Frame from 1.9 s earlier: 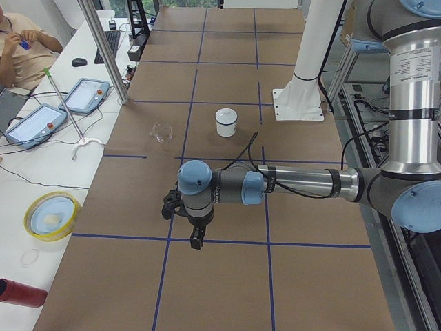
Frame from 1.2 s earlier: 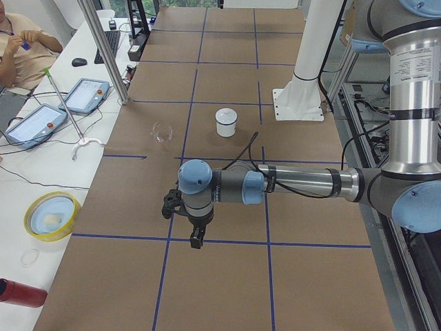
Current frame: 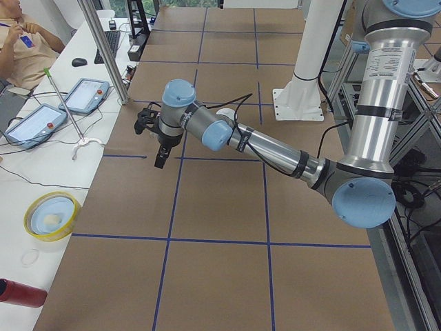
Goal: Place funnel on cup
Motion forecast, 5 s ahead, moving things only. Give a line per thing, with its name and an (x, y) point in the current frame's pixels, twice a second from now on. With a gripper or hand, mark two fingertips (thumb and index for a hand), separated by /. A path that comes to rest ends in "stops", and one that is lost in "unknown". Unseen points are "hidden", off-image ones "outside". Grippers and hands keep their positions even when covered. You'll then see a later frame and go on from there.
human hand on the left: (21, 31)/(22, 28) (21, 29)/(23, 26) (22, 31)/(24, 28) (23, 34)/(25, 32) (22, 36)/(24, 33) (21, 37)/(23, 34) (20, 38)/(22, 36) stops
robot's left gripper: (157, 170)/(166, 151) (191, 142)/(194, 125) (216, 125)/(215, 110) (225, 116)/(223, 104) (227, 116)/(225, 105) (227, 116)/(225, 107) (227, 116)/(225, 109) (227, 116)/(226, 109) (227, 115)/(226, 110) (225, 109)/(224, 104) (228, 112)/(228, 107)

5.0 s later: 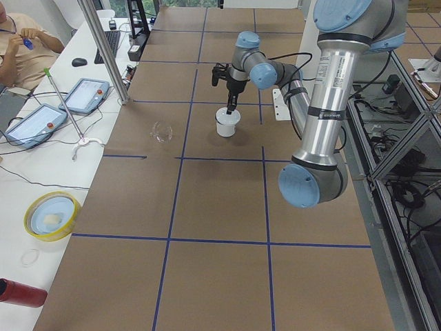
white round lid: (229, 116) (230, 133) (232, 145) (235, 149) stops
robot's left gripper: (228, 112)/(228, 107) (228, 134)/(229, 128) (234, 145)/(234, 140) (236, 148)/(236, 143) (234, 149)/(234, 142) (222, 139)/(221, 124) (199, 121)/(191, 105) (179, 126)/(168, 113) (171, 130)/(160, 118) (160, 129)/(153, 121) (158, 132)/(150, 124)

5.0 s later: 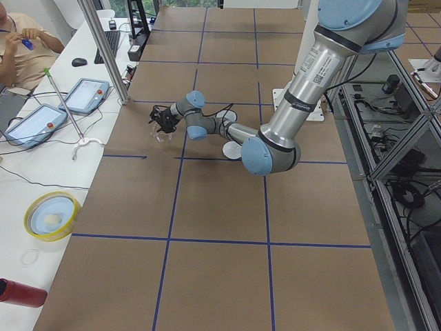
clear glass funnel: (162, 132) (164, 120) (167, 108) (174, 100) (187, 95) (213, 103) (222, 109) (224, 112) stops
robot's left gripper: (158, 132)/(150, 124) (155, 128)/(153, 126) (156, 109)/(155, 108) (170, 87)/(170, 86) (196, 88)/(195, 88) (214, 99)/(213, 99) (219, 108)/(219, 108) (222, 110)/(222, 109) (224, 111)/(224, 111) (225, 112)/(223, 108) (220, 111)/(218, 99)

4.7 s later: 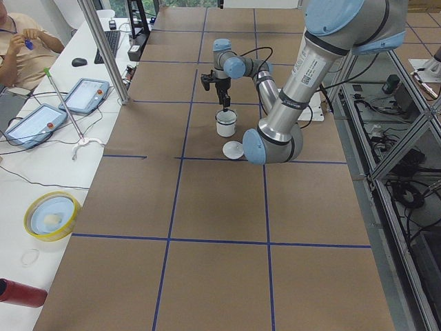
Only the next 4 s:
robot's left gripper: (226, 111)/(222, 103) (208, 120)/(210, 106) (185, 171)/(194, 154) (192, 237)/(202, 214) (204, 250)/(211, 225) (209, 252)/(215, 226) stops

